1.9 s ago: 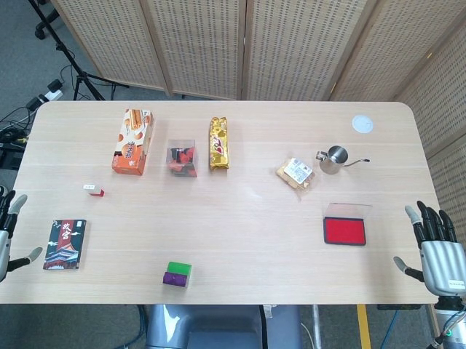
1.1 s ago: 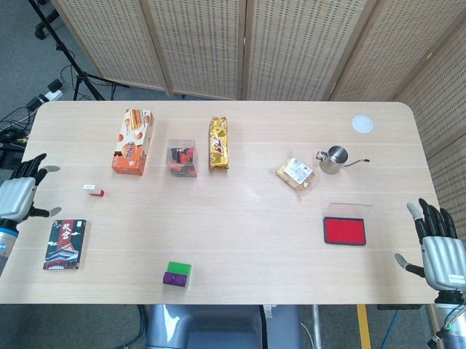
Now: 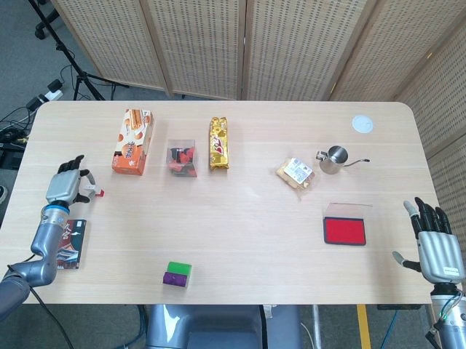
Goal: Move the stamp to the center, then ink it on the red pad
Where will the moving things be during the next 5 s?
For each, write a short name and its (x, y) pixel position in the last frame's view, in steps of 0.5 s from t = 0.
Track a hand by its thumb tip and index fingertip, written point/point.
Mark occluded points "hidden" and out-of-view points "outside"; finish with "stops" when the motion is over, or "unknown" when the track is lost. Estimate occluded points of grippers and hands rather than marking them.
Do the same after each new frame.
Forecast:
small white and red stamp: (94, 190) (110, 188) (158, 194) (202, 198) (234, 198) (230, 203) stops
left robot hand: (94, 192)/(93, 184) (107, 189)/(107, 182) (154, 195)/(156, 187) (199, 198)/(202, 190) (233, 198)/(236, 190) (231, 204)/(234, 195) (231, 208)/(238, 185) (222, 198)/(235, 152) (148, 178)/(151, 122) (61, 200)/(34, 144) (47, 209)/(19, 152)
right robot hand: (393, 252)/(405, 202) (393, 252)/(406, 201) (394, 250)/(407, 199) (400, 247)/(415, 197) (408, 244)/(427, 194) (411, 243)/(433, 192) (412, 242)/(434, 192) (411, 243)/(432, 193) (405, 239)/(422, 188) (351, 213)/(350, 159) (286, 201)/(280, 165)

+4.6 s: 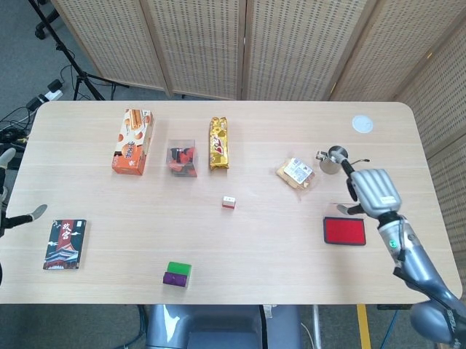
small white and red stamp: (229, 202) (229, 202) (229, 202) (229, 202) (229, 202) (229, 202) (229, 202) (228, 201) (248, 194) (301, 196) (334, 220)
left robot hand: (46, 206)/(14, 150) (47, 209)/(20, 153) (47, 209)/(21, 152) (47, 208)/(22, 152) (47, 209)/(23, 153) (47, 208)/(23, 153) (47, 208)/(23, 153) (48, 209)/(25, 153) (52, 211)/(32, 155) (58, 216)/(41, 160) (61, 218)/(46, 162)
right robot hand: (338, 207)/(333, 153) (273, 200)/(267, 168) (253, 204)/(248, 180) (236, 207)/(233, 189) (235, 206)/(232, 192) (232, 205)/(229, 194) (230, 205)/(228, 195) (228, 204)/(226, 195) (249, 196)/(246, 187) (305, 198)/(300, 189) (340, 221)/(337, 213)

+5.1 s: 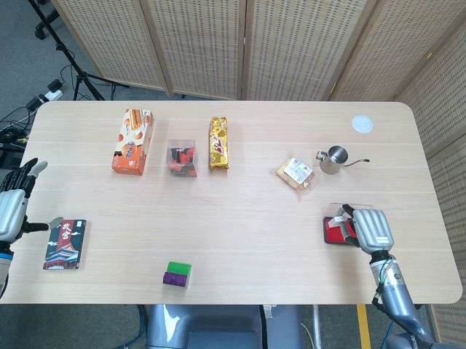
small white and red stamp: (336, 222) (341, 222) (347, 225) (347, 227) (347, 227) (347, 227) (339, 219) (317, 215) (305, 218) (304, 221) (304, 223)
left robot hand: (62, 218)/(47, 163) (63, 219)/(48, 164) (65, 220)/(51, 164) (61, 222)/(52, 166) (61, 222)/(52, 166) (60, 223)/(51, 167) (60, 224)/(50, 166) (58, 224)/(49, 166) (60, 225)/(51, 166) (65, 226)/(55, 168) (68, 228)/(59, 169)
right robot hand: (341, 223)/(339, 215) (347, 225)/(344, 216) (351, 226)/(349, 219) (352, 228)/(349, 220) (352, 228)/(349, 220) (352, 228)/(349, 221) (345, 221)/(343, 213) (323, 217)/(320, 209) (311, 220)/(307, 212) (310, 223)/(306, 215) (310, 226)/(307, 218)

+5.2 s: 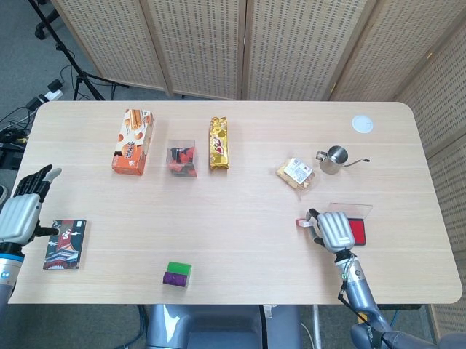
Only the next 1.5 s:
right robot hand: (311, 227)/(307, 219) (311, 225)/(308, 217) (311, 225)/(306, 211) (313, 221)/(308, 200)

